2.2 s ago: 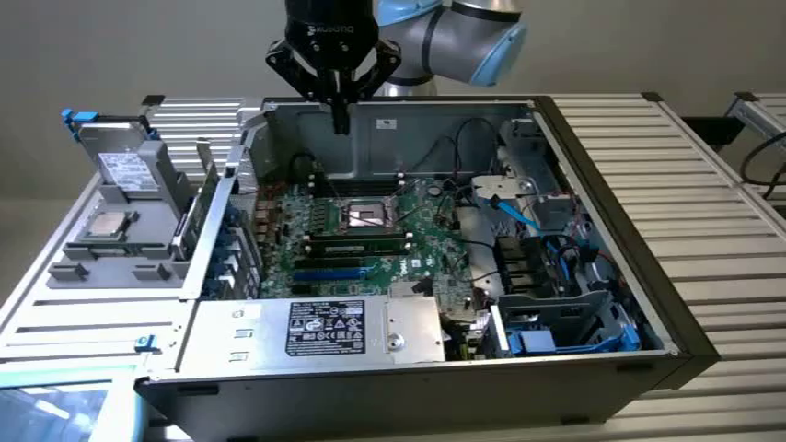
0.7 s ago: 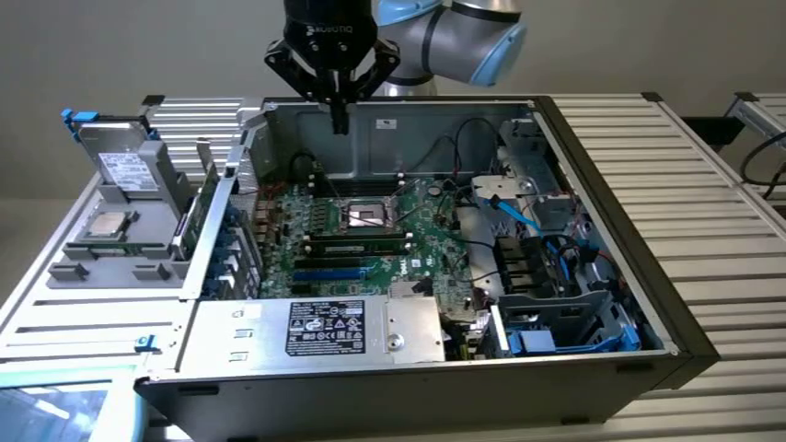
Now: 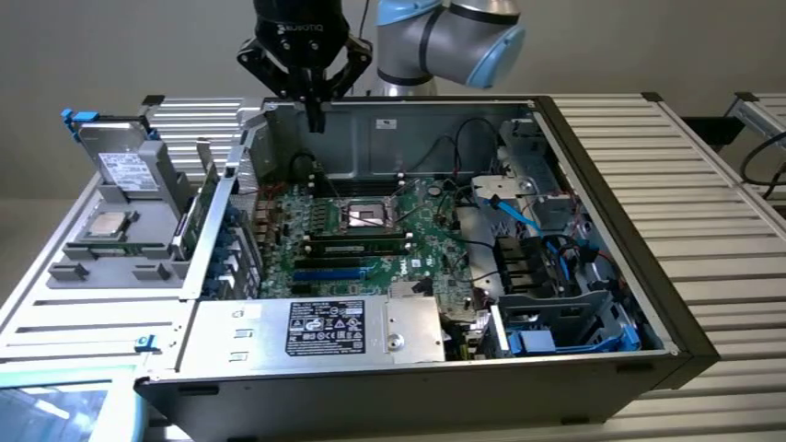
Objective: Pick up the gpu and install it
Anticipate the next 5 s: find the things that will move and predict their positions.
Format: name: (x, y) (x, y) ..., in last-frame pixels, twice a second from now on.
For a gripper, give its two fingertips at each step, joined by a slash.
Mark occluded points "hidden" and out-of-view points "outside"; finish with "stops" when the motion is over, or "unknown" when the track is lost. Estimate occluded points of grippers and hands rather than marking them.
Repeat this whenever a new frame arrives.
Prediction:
gripper: (316, 126)/(315, 126) (300, 125)/(295, 125) (295, 124)/(270, 124) (283, 123)/(248, 123) (264, 122)/(229, 122) (245, 122)/(210, 122) (226, 121)/(192, 121) (206, 123)/(172, 123) (187, 124)/(153, 124) (167, 126)/(133, 126) (151, 128)/(117, 127)

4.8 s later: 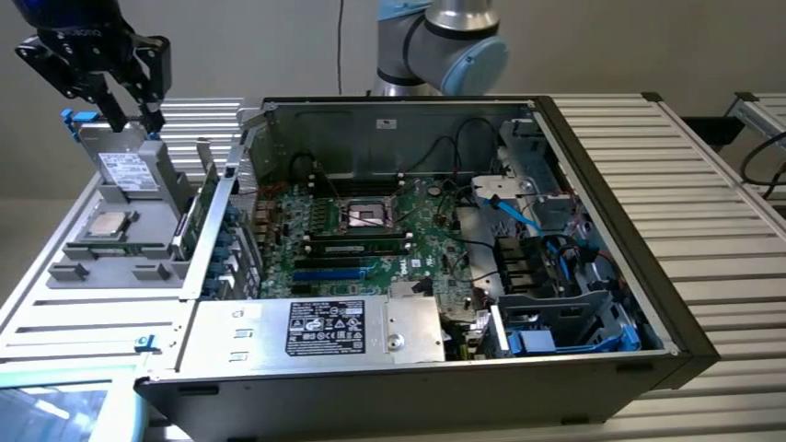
gripper: (156, 127)/(121, 127) (151, 128)/(116, 128) (151, 128)/(116, 128) (151, 128)/(116, 128) (151, 129)/(117, 129) (154, 136)/(121, 136) (160, 143)/(127, 143) (167, 150)/(135, 150) (174, 157)/(142, 157) (180, 163)/(148, 163) (183, 168)/(152, 168)

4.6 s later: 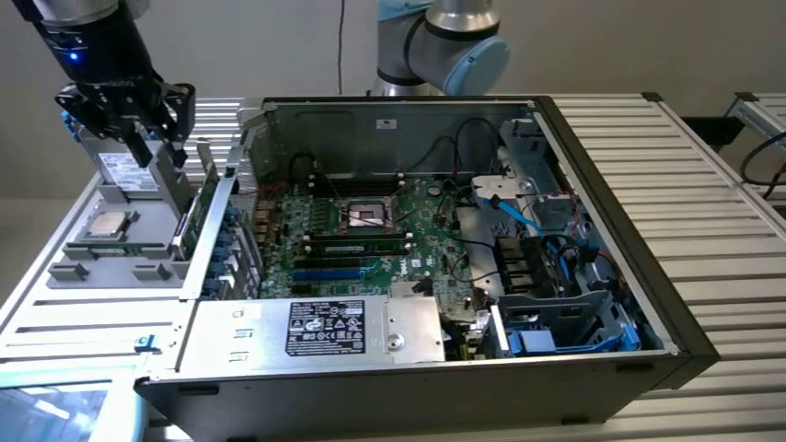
gripper: (181, 164)/(149, 164) (184, 170)/(152, 169) (186, 175)/(155, 175) (189, 181)/(158, 180) (191, 186)/(161, 186) (193, 191)/(163, 191) (195, 196)/(166, 196) (198, 201)/(168, 201) (200, 206)/(171, 206) (203, 211)/(174, 210) (206, 212)/(178, 212)

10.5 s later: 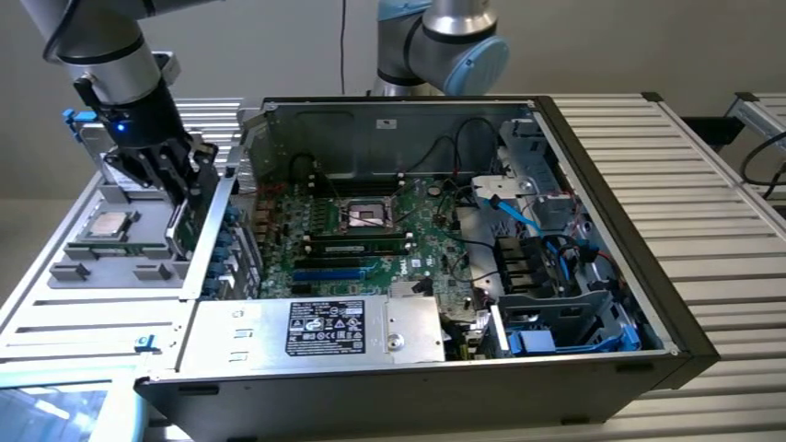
green graphics card: (193, 210) (187, 198) (182, 185) (176, 171) (169, 156) (162, 141) (155, 126) (147, 110) (140, 95) (138, 92) (136, 89)
gripper: (196, 206)/(183, 206) (190, 194)/(177, 193) (185, 181)/(171, 181) (178, 167)/(164, 167) (172, 153)/(157, 152) (165, 137)/(150, 137) (159, 123)/(143, 123) (152, 106)/(135, 106) (144, 90)/(127, 90) (139, 77)/(121, 77) (138, 77)/(121, 77)

